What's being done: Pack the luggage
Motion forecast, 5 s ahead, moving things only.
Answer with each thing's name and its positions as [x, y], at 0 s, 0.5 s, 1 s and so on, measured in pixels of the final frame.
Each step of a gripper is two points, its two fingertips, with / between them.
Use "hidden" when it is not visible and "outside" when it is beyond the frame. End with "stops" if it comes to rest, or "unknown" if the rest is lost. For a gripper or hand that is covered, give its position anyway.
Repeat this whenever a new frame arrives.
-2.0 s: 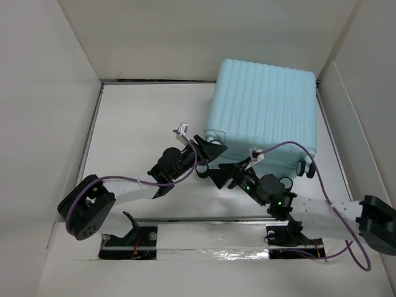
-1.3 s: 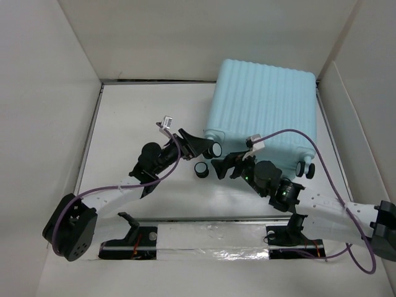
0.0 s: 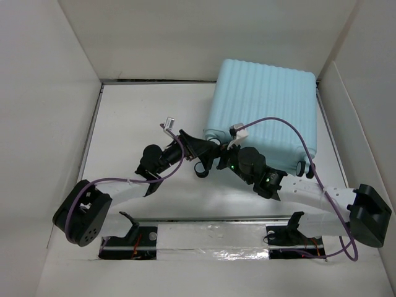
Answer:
robot's left gripper: [210, 145]/[213, 143] [205, 143]/[210, 142] [197, 157]/[199, 157] [199, 152]/[208, 154] [205, 151]/[205, 151] [198, 151]/[201, 152] [205, 151]/[209, 152] [207, 148]/[207, 148] [191, 140]/[191, 140] [190, 138]/[190, 138] [197, 139]/[197, 139]
robot's right gripper: [199, 151]/[218, 145] [204, 147]/[218, 143] [204, 147]/[218, 142] [204, 147]/[218, 142] [204, 147]/[218, 141] [204, 147]/[218, 142] [204, 147]/[218, 141] [205, 147]/[218, 141] [214, 141]/[214, 141] [209, 144]/[216, 140] [199, 143]/[216, 136]

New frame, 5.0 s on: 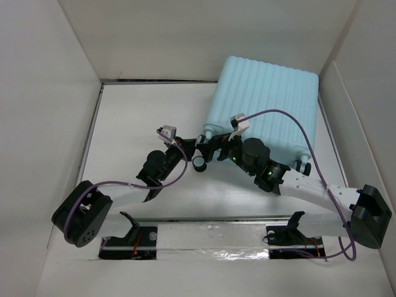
light blue suitcase: [261, 118] [261, 118] [261, 117] [264, 118] [272, 122] [272, 121] [272, 121] [272, 120] [277, 122] [282, 124] [283, 124]
robot's left gripper: [197, 139]/[197, 139] [199, 142]/[199, 142] [202, 141]/[202, 141] [202, 142]/[202, 142] [212, 158]/[219, 163] [206, 152]/[214, 156] [199, 148]/[205, 150] [197, 149]/[202, 149] [203, 156]/[210, 158] [225, 158]/[232, 163] [234, 162]/[235, 162]
robot's right gripper: [198, 143]/[216, 136] [198, 144]/[217, 139] [196, 140]/[213, 137] [209, 145]/[224, 143] [235, 143]/[235, 143] [221, 152]/[240, 147] [208, 150]/[229, 147] [214, 143]/[229, 143] [226, 147]/[239, 148] [238, 155]/[250, 154] [240, 154]/[252, 153]

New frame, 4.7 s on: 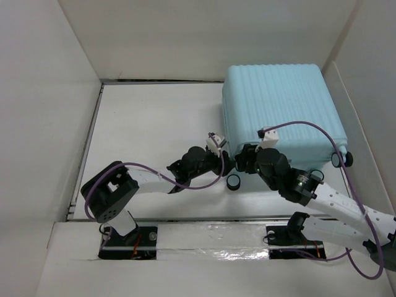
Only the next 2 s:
light blue suitcase: [283, 124] [283, 124] [283, 123] [268, 121] [239, 119]
robot's left gripper: [229, 158]/[234, 162] [235, 162]/[235, 162] [225, 146]/[225, 146] [165, 133]/[178, 128] [143, 127]/[153, 121]
robot's right gripper: [238, 155]/[250, 154] [241, 155]/[254, 153] [239, 157]/[251, 155] [220, 153]/[233, 150] [176, 164]/[195, 151]

